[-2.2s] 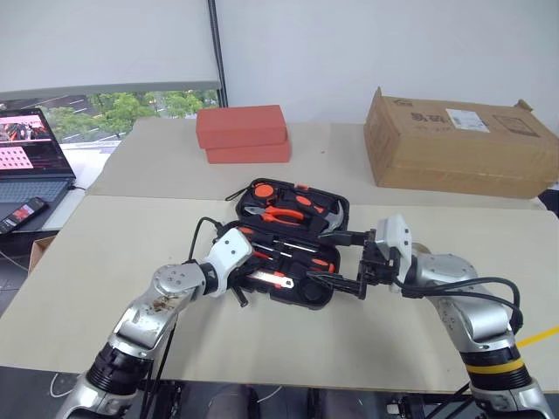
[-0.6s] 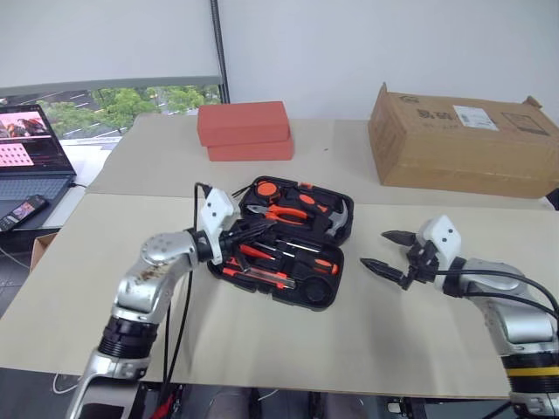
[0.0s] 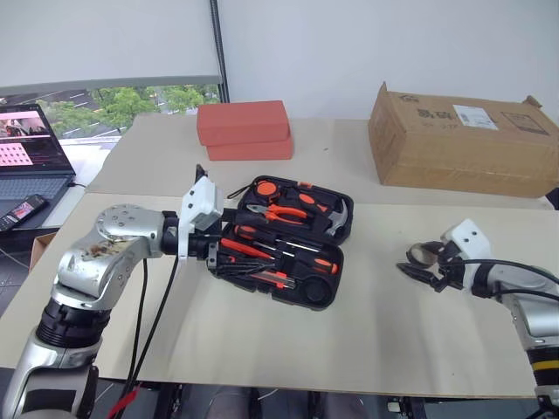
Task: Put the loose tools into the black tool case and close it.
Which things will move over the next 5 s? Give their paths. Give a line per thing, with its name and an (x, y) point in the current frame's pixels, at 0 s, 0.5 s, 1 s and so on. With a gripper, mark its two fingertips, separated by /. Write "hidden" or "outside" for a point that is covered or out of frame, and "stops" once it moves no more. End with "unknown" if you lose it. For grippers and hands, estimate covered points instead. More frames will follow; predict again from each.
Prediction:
roll of black tape: (422, 254) (419, 252) (383, 261) (338, 272) (316, 287) (316, 289) (315, 290) stops
left gripper: (274, 265)/(274, 224) (276, 270)/(276, 227) (269, 273)/(271, 230) (260, 276)/(265, 233) (257, 278)/(263, 234) (256, 278)/(263, 234) (253, 275)/(258, 232) (247, 269)/(248, 227) (241, 262)/(238, 223) (241, 234)/(230, 205) (243, 206)/(224, 193)
right gripper: (396, 264)/(418, 246) (404, 252)/(413, 250) (371, 265)/(379, 261) (329, 281)/(335, 275) (308, 299)/(313, 291) (307, 305)/(312, 284) (306, 304)/(311, 268) (310, 286)/(314, 265) (314, 268)/(317, 261) (322, 240)/(326, 235) (341, 228)/(344, 223)

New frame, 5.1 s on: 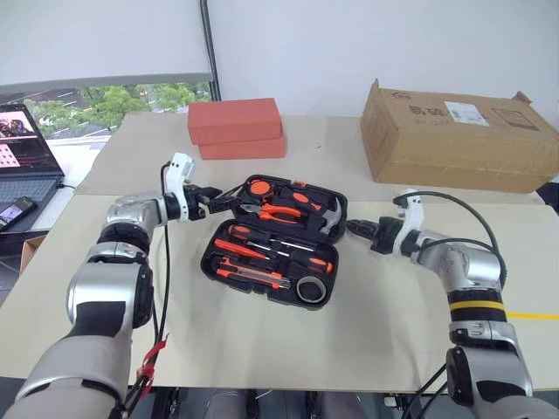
black tool case: (277, 242) (279, 245) (280, 247) (280, 247) (280, 247) (284, 241) (290, 232) (292, 233) (295, 250) (307, 278) (308, 278)
roll of black tape: (311, 290) (323, 291) (329, 292) (329, 292) (329, 292) (333, 287) (338, 283) (336, 283) (334, 283) hidden hidden
orange utility knife: (253, 275) (261, 285) (266, 291) (266, 291) (265, 290) (269, 286) (276, 284) (274, 282) (273, 282) hidden hidden
left gripper: (244, 200)/(223, 191) (246, 200)/(227, 192) (241, 201)/(231, 196) (236, 208)/(231, 204) (234, 215)/(230, 212) (239, 212)/(234, 209) (238, 208)/(234, 205) (234, 211)/(230, 207) (219, 234)/(215, 223) (196, 273)/(192, 244) (234, 226)/(223, 199)
right gripper: (345, 225)/(348, 221) (335, 222)/(338, 218) (335, 221)/(339, 217) (335, 221)/(339, 217) (336, 221)/(339, 218) (339, 217)/(342, 213) (345, 210)/(349, 207) (352, 217)/(356, 213) (361, 243)/(365, 236) (380, 287)/(385, 274) (364, 343)/(365, 326)

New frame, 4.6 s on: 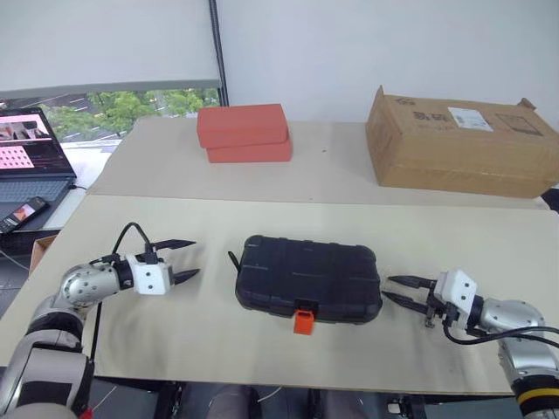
black tool case: (308, 278) (308, 278) (283, 233) (283, 231) (285, 231) (285, 231) (283, 231) stops
left gripper: (200, 270)/(197, 242) (242, 216)/(230, 189) (307, 214)/(297, 182) (307, 230)/(299, 203) (309, 230)/(300, 203) (310, 230)/(301, 203) (310, 231)/(301, 204) (310, 232)/(301, 205) (310, 232)/(300, 205) (310, 232)/(300, 205) (276, 222)/(262, 199)
right gripper: (382, 291)/(387, 278) (360, 356)/(360, 339) (326, 248)/(334, 236) (322, 265)/(330, 256) (311, 269)/(320, 260) (306, 265)/(320, 253) (305, 261)/(318, 249) (304, 256)/(316, 244) (310, 263)/(321, 253) (311, 260)/(318, 255) (327, 249)/(335, 243)

